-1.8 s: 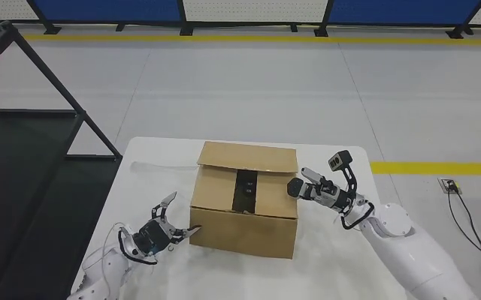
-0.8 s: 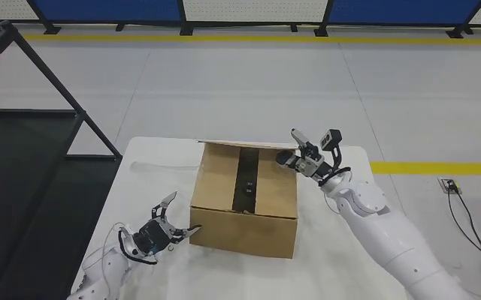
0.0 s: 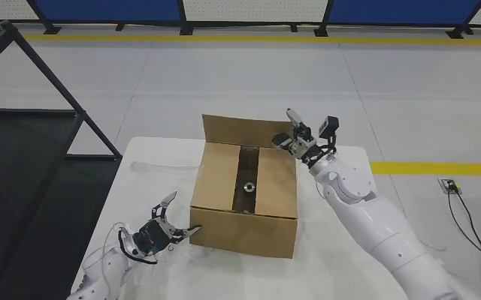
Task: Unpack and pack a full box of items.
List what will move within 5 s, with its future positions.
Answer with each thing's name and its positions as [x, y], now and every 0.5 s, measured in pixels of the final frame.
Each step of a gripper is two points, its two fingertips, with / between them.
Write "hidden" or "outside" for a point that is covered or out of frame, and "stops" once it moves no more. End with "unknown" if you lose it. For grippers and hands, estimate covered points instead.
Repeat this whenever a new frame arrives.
robot's left gripper: [172, 190]/[201, 228] [172, 190]/[201, 228] [172, 190]/[201, 228] [173, 190]/[201, 228] [172, 190]/[201, 228] [156, 184]/[192, 219] [139, 173]/[179, 197] [163, 172]/[197, 201] [169, 176]/[202, 207] [148, 174]/[186, 201] [144, 175]/[183, 201]
robot's right gripper: [290, 108]/[276, 137] [277, 99]/[276, 129] [264, 106]/[271, 136] [265, 104]/[272, 134] [266, 106]/[273, 136] [255, 111]/[255, 140] [247, 132]/[251, 162] [243, 137]/[248, 166] [234, 142]/[243, 171] [226, 149]/[236, 174] [230, 136]/[229, 166]

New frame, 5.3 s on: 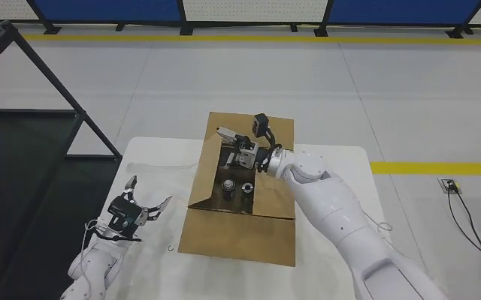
robot's left gripper: [132, 175]/[173, 199] [111, 178]/[156, 199] [112, 180]/[157, 202] [90, 180]/[139, 200] [98, 180]/[145, 204] [117, 171]/[159, 192] [113, 175]/[155, 193] [117, 176]/[159, 194] [114, 178]/[155, 194] [116, 178]/[157, 195] [120, 179]/[160, 197]
robot's right gripper: [219, 127]/[218, 158] [186, 129]/[194, 158] [188, 129]/[195, 160] [178, 127]/[185, 157] [168, 137]/[182, 164] [165, 139]/[179, 164] [192, 126]/[190, 149] [197, 136]/[197, 160] [197, 137]/[198, 163] [198, 140]/[200, 165] [200, 142]/[201, 167]

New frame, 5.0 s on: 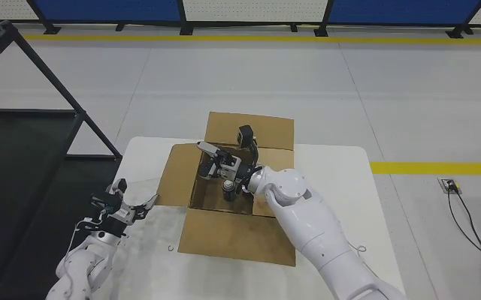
robot's left gripper: [120, 179]/[160, 197] [121, 177]/[161, 196] [105, 169]/[151, 186] [85, 162]/[140, 183] [141, 159]/[186, 199] [183, 163]/[214, 210] [189, 158]/[222, 201] [199, 152]/[223, 180] [199, 159]/[224, 175] [213, 166]/[237, 184] [223, 171]/[245, 187]
robot's right gripper: [200, 142]/[201, 167] [202, 142]/[203, 167] [204, 141]/[205, 166] [209, 141]/[208, 164] [234, 145]/[227, 163] [248, 148]/[238, 164] [238, 161]/[232, 171] [272, 178]/[260, 176] [282, 182]/[269, 178] stops

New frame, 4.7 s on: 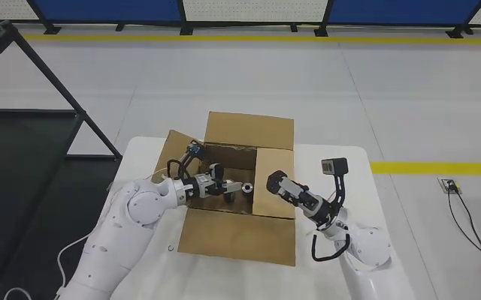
robot's left gripper: [221, 169]/[242, 186] [222, 171]/[245, 187] [237, 181]/[256, 184] [250, 183]/[265, 181] [257, 184]/[270, 180] [260, 179]/[271, 179] [276, 173]/[289, 179] [289, 172]/[306, 181] [280, 171]/[295, 180] [252, 158]/[264, 169] [222, 160]/[229, 170]
robot's right gripper: [282, 181]/[270, 177] [273, 186]/[268, 182] [275, 191]/[271, 186] [285, 203]/[276, 192] [285, 207]/[276, 195] [279, 215]/[272, 200] [271, 231]/[270, 212] [273, 228]/[274, 211] [302, 210]/[301, 199] [308, 186]/[316, 188] [306, 188]/[321, 194]

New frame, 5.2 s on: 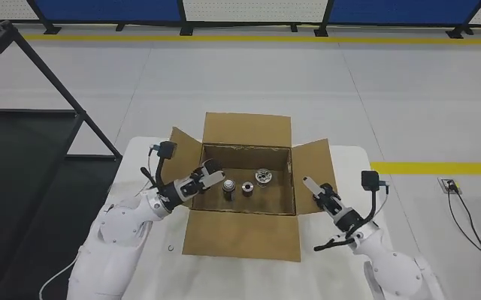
robot's left gripper: [219, 165]/[222, 175] [205, 167]/[208, 174] [190, 165]/[194, 169] [182, 163]/[185, 165] [180, 162]/[183, 164] [183, 165]/[185, 168] [180, 165]/[182, 165] [174, 166]/[174, 165] [174, 167]/[173, 166] [172, 168]/[170, 167] [171, 168]/[169, 168]
robot's right gripper: [304, 179]/[320, 188] [293, 169]/[312, 182] [287, 174]/[310, 189] [281, 182]/[305, 195] [280, 171]/[303, 181] [275, 164]/[297, 174] [242, 178]/[275, 173] [218, 186]/[256, 170] [212, 192]/[248, 171] [213, 190]/[242, 174] [215, 191]/[235, 179]

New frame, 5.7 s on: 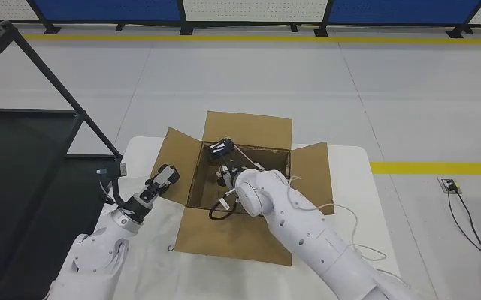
purple spray can: [225, 175] [250, 164] [310, 159] [350, 173] [360, 192] [359, 199] stops
robot's left gripper: [173, 169]/[171, 168] [177, 168]/[176, 167] [183, 168]/[183, 167] [186, 167]/[187, 165] [191, 166]/[194, 165] [189, 167]/[192, 165] [188, 167]/[191, 166] [189, 167]/[191, 166] [189, 167]/[192, 166] [186, 167]/[187, 166] [179, 170]/[178, 169]
robot's right gripper: [218, 173]/[229, 168] [238, 163]/[250, 160] [308, 151]/[321, 153] [361, 166]/[372, 173] [358, 188]/[370, 194] [357, 190]/[369, 195] [356, 192]/[368, 198] [347, 186]/[384, 205] [350, 163]/[396, 187] [279, 166]/[332, 164] [228, 179]/[272, 165]

